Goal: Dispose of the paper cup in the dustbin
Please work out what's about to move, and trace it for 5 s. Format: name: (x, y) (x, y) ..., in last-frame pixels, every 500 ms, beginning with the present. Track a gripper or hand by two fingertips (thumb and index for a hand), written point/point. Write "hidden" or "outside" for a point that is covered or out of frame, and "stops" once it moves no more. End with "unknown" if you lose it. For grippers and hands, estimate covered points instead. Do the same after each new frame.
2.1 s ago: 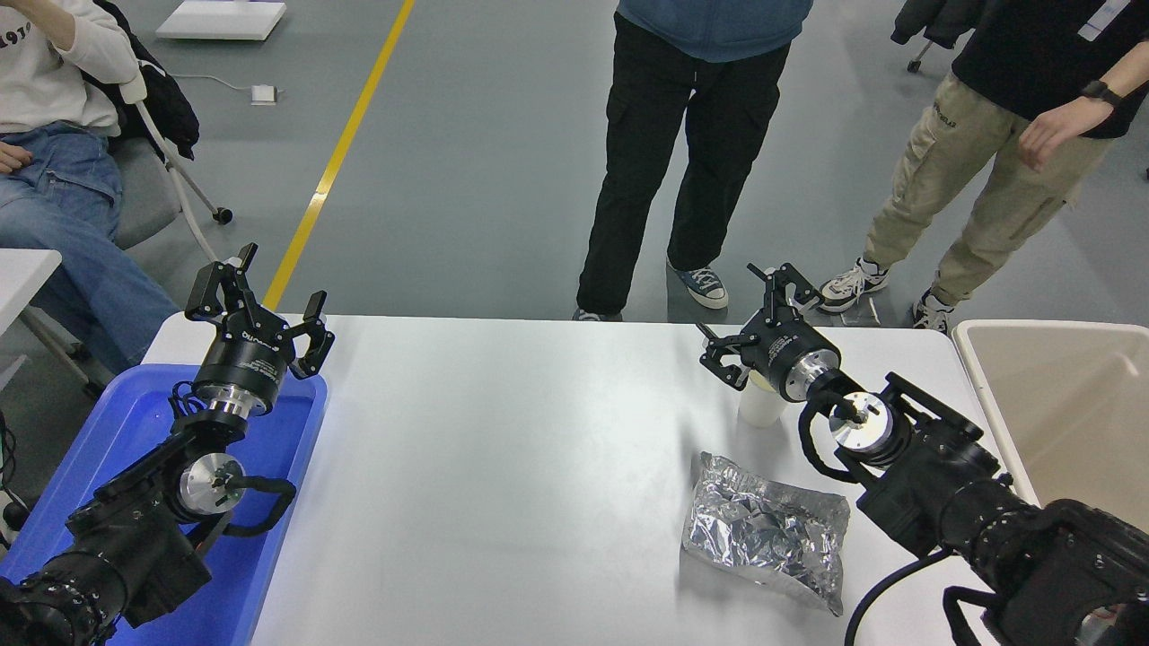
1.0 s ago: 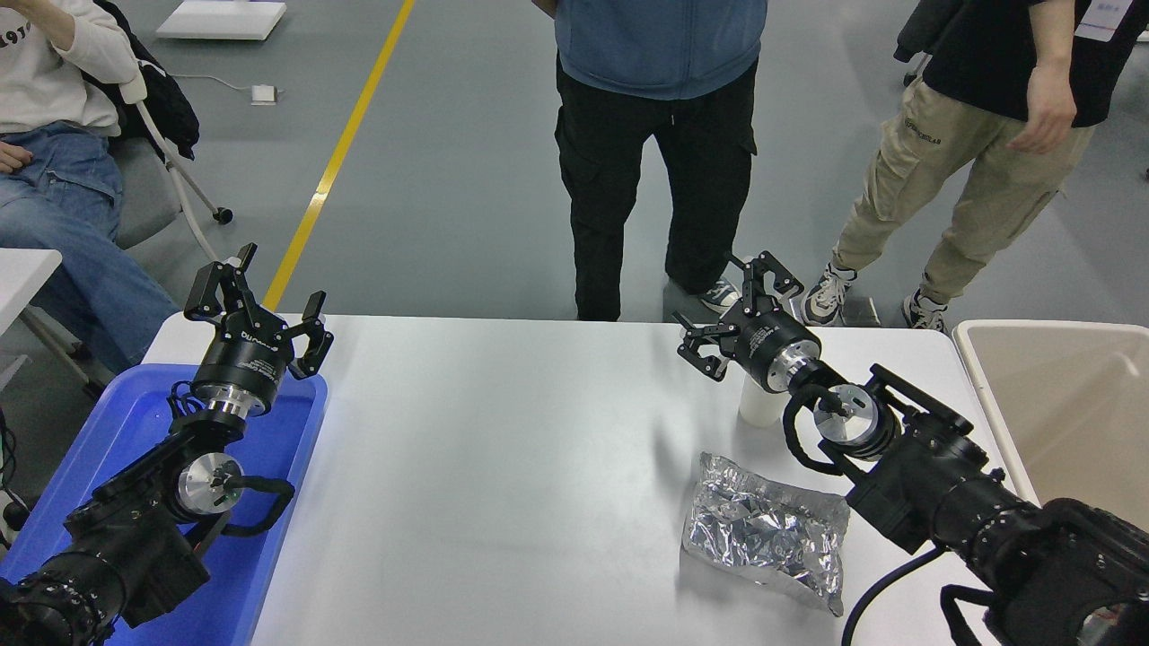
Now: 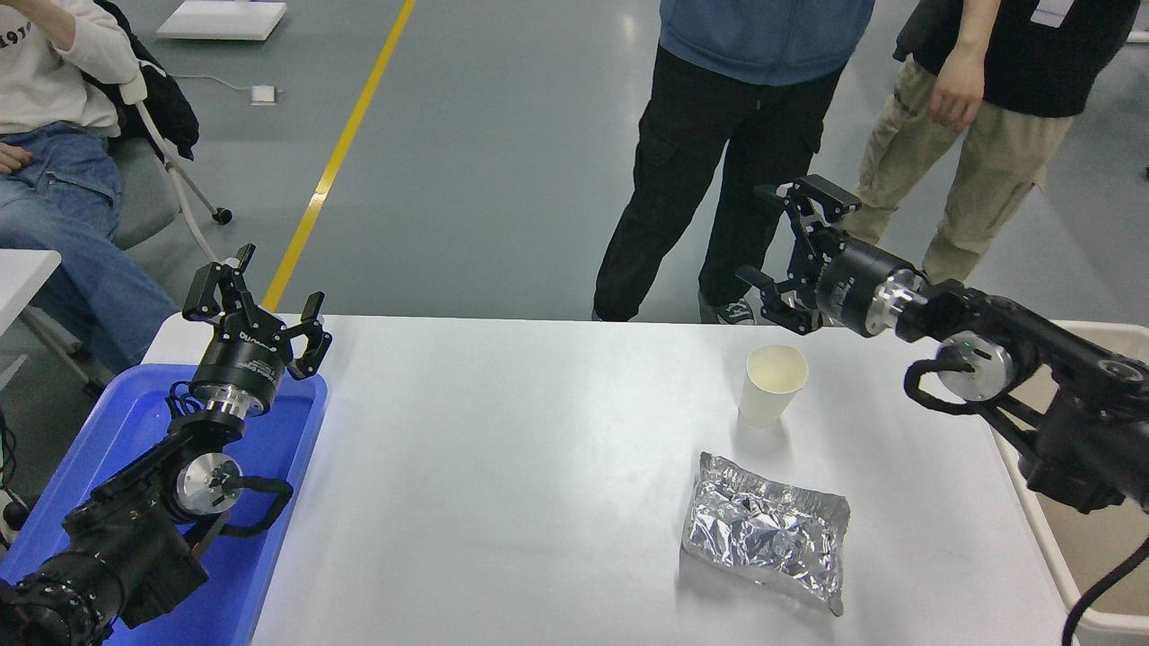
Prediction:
white paper cup: (770, 386) (770, 386) (770, 386) (770, 386) (770, 386) (770, 386) (769, 385) (760, 382) (754, 375) (776, 328) (811, 283)
right gripper: (740, 273)/(758, 190) (781, 315)/(750, 258) (772, 312)/(759, 302) (777, 352)/(773, 345) (775, 368)/(772, 361) (773, 371)/(772, 364) (773, 370)/(772, 364) (781, 371)/(781, 364) (778, 366)/(778, 359) (800, 320)/(800, 313) (835, 272)/(835, 265)
left hand of person in khaki trousers: (970, 117)/(957, 129) (950, 118)/(937, 131) (869, 103)/(851, 112) (885, 104)/(865, 113) (893, 111)/(871, 121) (894, 117)/(873, 127) (893, 116)/(879, 127) (896, 115)/(883, 126) (901, 117)/(887, 126) (902, 123)/(893, 138) (907, 122)/(894, 136)

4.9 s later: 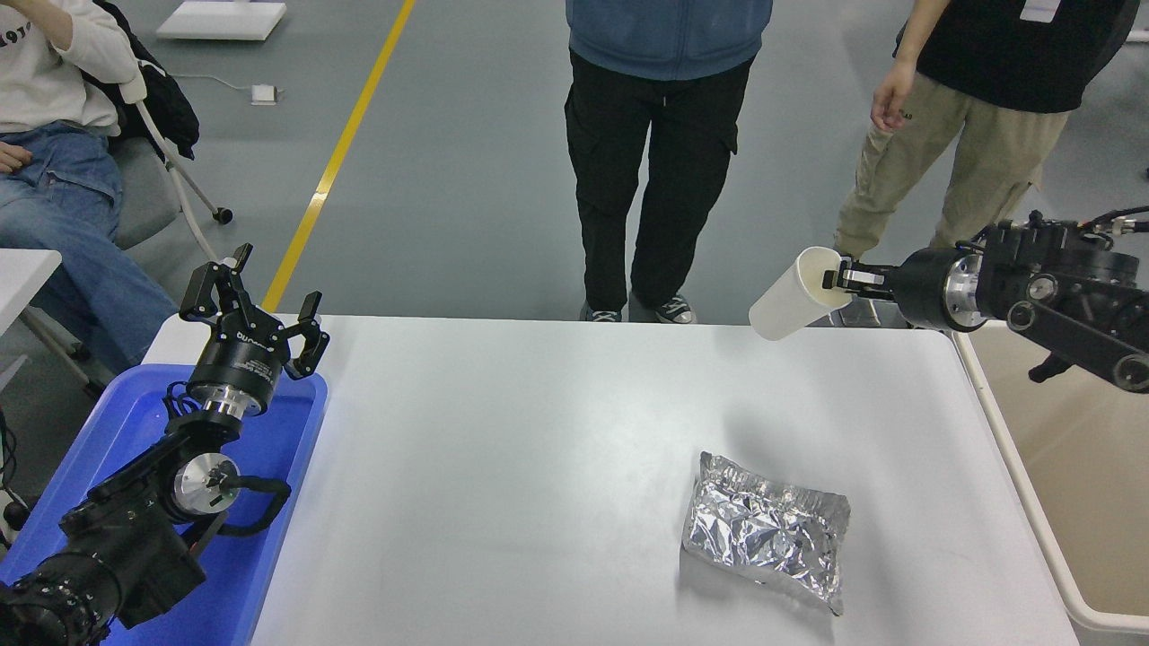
white paper cup: (801, 293) (852, 243) (999, 207) hidden hidden (1133, 444) (1119, 487) (1124, 513) hidden hidden hidden
right gripper: (824, 282)/(824, 275) (881, 232)/(881, 225) (1035, 215)/(1035, 208) outside outside outside outside outside outside (1090, 486)/(1147, 449) (1062, 403)/(1128, 344)
left hand of person in khaki trousers: (907, 122)/(894, 136) outside (960, 122)/(946, 138) (954, 122)/(941, 138) (1012, 86)/(1002, 106) (1078, 26)/(1063, 38) (1015, 69)/(995, 80) (1029, 86)/(998, 99) (993, 86)/(971, 99) (1013, 109)/(998, 127) (1122, 118)/(1113, 131)
right hand of person in khaki trousers: outside (1081, 68)/(1120, 90) outside (977, 54)/(980, 75) (1018, 95)/(1011, 113) (1035, 138)/(1024, 155) (968, 121)/(978, 134) (960, 108)/(970, 124) outside outside outside
left hand of person in blue top: outside outside outside outside outside outside outside outside (609, 131)/(600, 145) (730, 91)/(739, 113) (618, 147)/(606, 156)

